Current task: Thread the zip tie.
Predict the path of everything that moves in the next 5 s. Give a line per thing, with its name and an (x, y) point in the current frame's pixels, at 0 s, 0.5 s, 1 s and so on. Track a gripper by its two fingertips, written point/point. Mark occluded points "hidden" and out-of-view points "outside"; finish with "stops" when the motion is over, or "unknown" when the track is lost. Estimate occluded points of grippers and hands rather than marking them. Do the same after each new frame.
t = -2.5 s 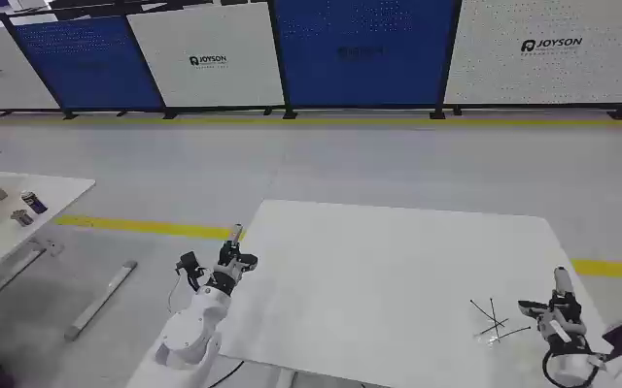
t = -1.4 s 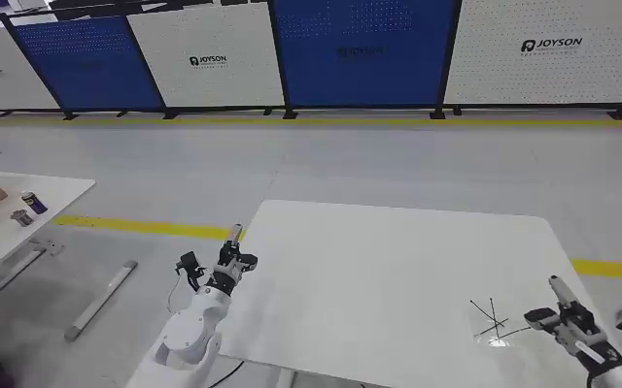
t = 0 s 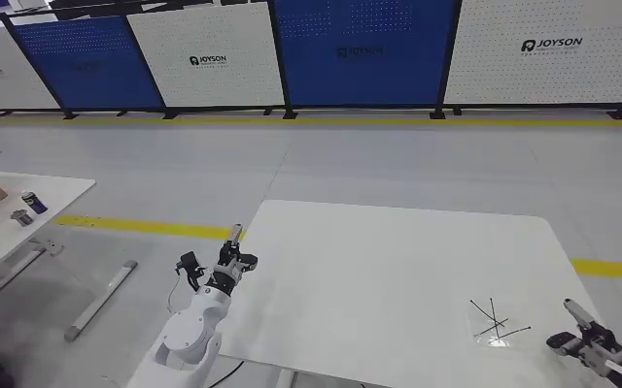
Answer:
robot's right gripper: (568, 301)/(551, 337) (560, 301)/(547, 337) (549, 307)/(540, 339) (537, 302)/(531, 335) (539, 301)/(535, 334) (531, 312)/(531, 329) (527, 316)/(528, 331) (524, 318)/(526, 328) (524, 321)/(524, 321) (533, 313)/(533, 313) (534, 314)/(534, 315)

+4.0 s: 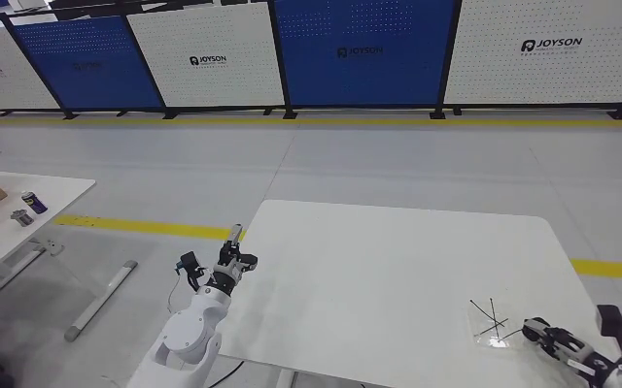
black zip tie: (512, 333) (515, 333) (519, 333) (522, 334) (517, 328) (512, 323) (506, 317) (508, 305) stops
small metal part: (21, 218) (21, 218) (21, 218) (21, 218) (15, 209) (8, 199) (1, 190) hidden hidden hidden hidden
robot's left gripper: (250, 255)/(238, 222) (250, 255)/(238, 222) (250, 255)/(238, 222) (250, 255)/(238, 222) (250, 255)/(238, 222) (250, 255)/(238, 222) (250, 255)/(238, 222) (250, 255)/(238, 222) (253, 254)/(244, 222) (289, 267)/(292, 240) (309, 274)/(318, 253)
robot's right gripper: (524, 321)/(524, 321) (533, 313)/(533, 313) (534, 314)/(534, 315) (545, 318)/(544, 318) (544, 318)/(544, 318) (534, 306)/(533, 306) (533, 307)/(532, 307) (537, 298)/(537, 298) stops

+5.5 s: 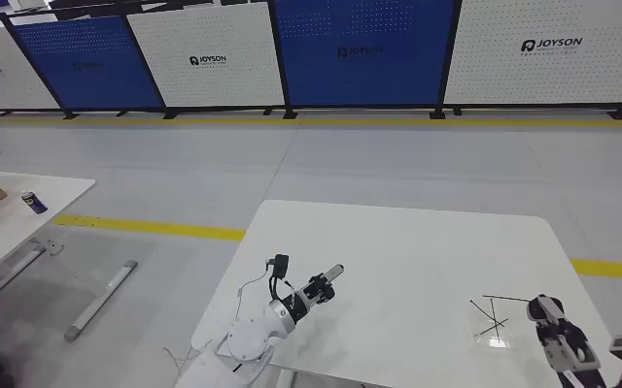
black zip tie: (509, 298) (486, 298) (483, 298) (455, 295) (437, 294) (430, 298) (416, 301) (414, 301) (414, 301) (406, 300) (407, 300)
robot's left gripper: (329, 283)/(342, 264) (329, 283)/(342, 264) (366, 303)/(379, 280) (376, 306)/(381, 276) (376, 306)/(384, 277) (376, 306)/(384, 277) (376, 306)/(384, 277) (379, 306)/(385, 276) (384, 306)/(391, 275) (384, 306)/(391, 275) (386, 304)/(398, 278)
robot's right gripper: (539, 294)/(538, 294) (515, 292)/(514, 292) (515, 292)/(514, 292) (469, 287)/(469, 287) (460, 288)/(460, 288) (449, 295)/(449, 295) (437, 295)/(437, 296) (435, 295)/(435, 295) (435, 295)/(435, 295) (427, 294)/(427, 294) (427, 294)/(427, 294)

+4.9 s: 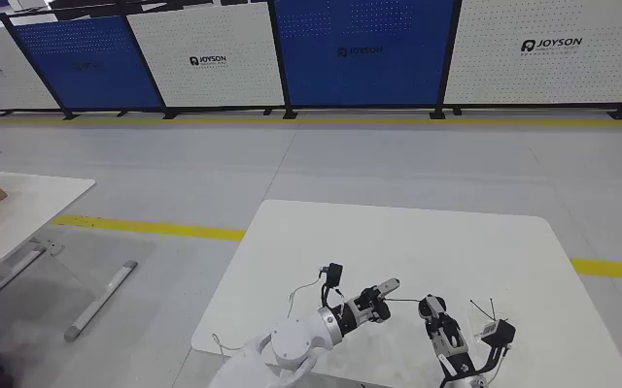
black zip tie: (406, 300) (408, 299) (408, 299) (399, 300) (394, 300) stops
robot's left gripper: (386, 304)/(398, 278) (386, 306)/(402, 282) (391, 303)/(405, 279) (391, 303)/(405, 279) (389, 297)/(401, 271) (390, 303)/(406, 280) (387, 300)/(399, 276) (390, 291)/(399, 278) (395, 291)/(398, 288) (394, 293)/(398, 287) (399, 293)/(400, 292)
robot's right gripper: (427, 294)/(427, 294) (430, 293)/(429, 293) (430, 293)/(429, 293) (416, 293)/(416, 293) stops

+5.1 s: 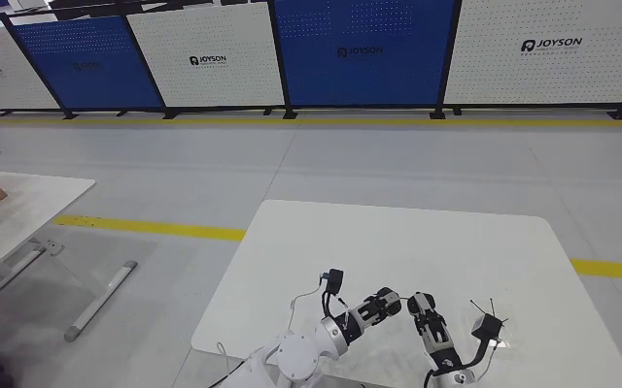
black zip tie: (395, 297) (395, 297) (395, 297) (393, 296) (389, 293) (380, 295) (378, 295) (367, 299) (367, 292) (366, 289) (365, 281)
robot's left gripper: (399, 292)/(400, 292) (399, 292)/(400, 292) (398, 297)/(404, 291) (400, 293)/(400, 293) (402, 293)/(402, 293) (386, 292)/(386, 292) (383, 295)/(383, 295) (373, 294)/(373, 294) (370, 283)/(370, 283) (370, 285)/(370, 285) (369, 274)/(369, 274)
robot's right gripper: (416, 292)/(416, 292) (416, 292)/(416, 292) (416, 292)/(416, 292) (416, 292)/(416, 292) (416, 290)/(415, 292) (448, 289)/(428, 306) stops

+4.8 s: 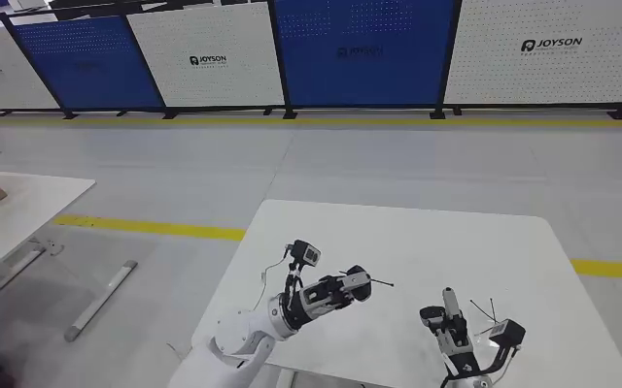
black zip tie: (366, 278) (363, 284) (376, 290) (383, 293) (382, 292) (378, 293) (372, 287) (358, 274) (343, 269) (348, 271) (353, 275)
robot's left gripper: (371, 273)/(370, 273) (366, 278)/(366, 278) (380, 283)/(380, 283) (389, 289)/(389, 289) (390, 289)/(390, 289) (382, 290)/(382, 290) (381, 290)/(381, 289) (362, 267)/(362, 267) (346, 265)/(346, 265) (352, 269)/(351, 269) (358, 267)/(358, 267)

